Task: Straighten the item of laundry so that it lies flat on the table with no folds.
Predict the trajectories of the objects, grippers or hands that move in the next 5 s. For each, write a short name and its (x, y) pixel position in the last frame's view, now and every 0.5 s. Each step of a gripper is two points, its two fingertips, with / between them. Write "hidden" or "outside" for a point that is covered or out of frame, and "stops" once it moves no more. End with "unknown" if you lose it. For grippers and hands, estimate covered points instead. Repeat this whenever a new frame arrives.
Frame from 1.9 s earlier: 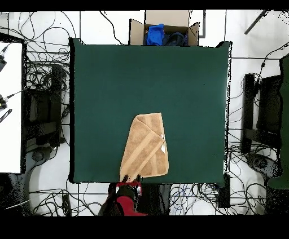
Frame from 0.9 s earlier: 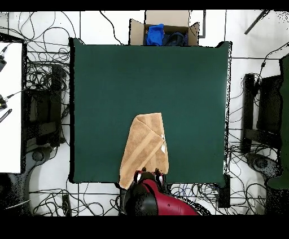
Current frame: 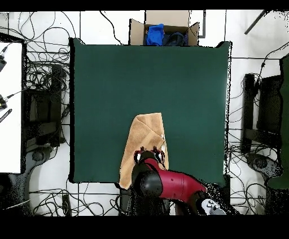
gripper: (142, 147)/(150, 146) (143, 140)/(152, 140) (146, 138)/(154, 137) (147, 137)/(156, 136) (150, 138)/(158, 137) (149, 137)/(157, 136) (148, 135)/(156, 134) (147, 136)/(155, 134) (144, 139)/(152, 137) (143, 143)/(151, 141) (146, 143)/(154, 142)

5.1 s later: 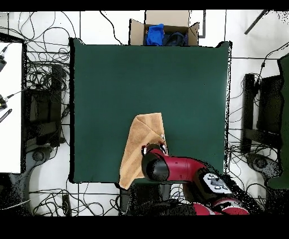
gripper: (147, 143)/(155, 142) (154, 141)/(162, 139) (156, 136)/(164, 135) (156, 135)/(163, 133) (156, 136)/(164, 134) (157, 136)/(165, 134) (156, 135)/(163, 134) (153, 135)/(161, 133) (149, 136)/(157, 134) (147, 138)/(154, 137) (150, 138)/(150, 138)

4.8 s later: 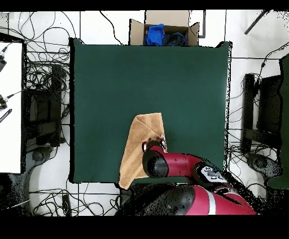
gripper: (149, 138)/(152, 138) (151, 138)/(151, 138) (151, 137)/(151, 137) (156, 134)/(156, 134) (155, 134)/(163, 133) (154, 137)/(162, 135) (148, 143)/(156, 141) (144, 147)/(152, 145) stops

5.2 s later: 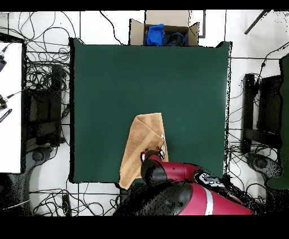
gripper: (145, 149)/(152, 147) (145, 148)/(153, 147) (147, 146)/(154, 144) (147, 145)/(154, 144) (148, 145)/(155, 144) (148, 145)/(156, 143) (154, 140)/(161, 138) (158, 134)/(165, 133) (160, 135)/(167, 133) (161, 136)/(169, 134) (162, 135)/(170, 133)

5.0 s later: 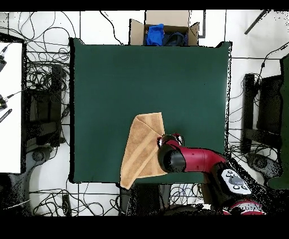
gripper: (162, 135)/(170, 133) (155, 136)/(163, 134) (154, 138)/(161, 135) (153, 140)/(160, 138) (151, 141)/(158, 138) (151, 140)/(158, 138) (155, 139)/(155, 139) (155, 139)/(155, 139) (154, 138)/(154, 138) (153, 137)/(153, 137) (154, 133)/(154, 133)

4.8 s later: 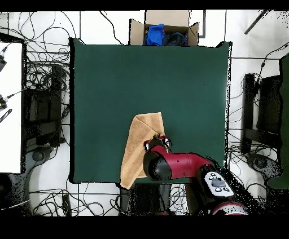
gripper: (154, 135)/(154, 135) (153, 133)/(157, 131) (151, 134)/(159, 131) (153, 137)/(160, 135) (161, 140)/(169, 139) (161, 140)/(168, 139) (156, 139)/(163, 136) (155, 139)/(163, 137) (154, 140)/(162, 138) (153, 140)/(161, 138) (156, 140)/(163, 138)

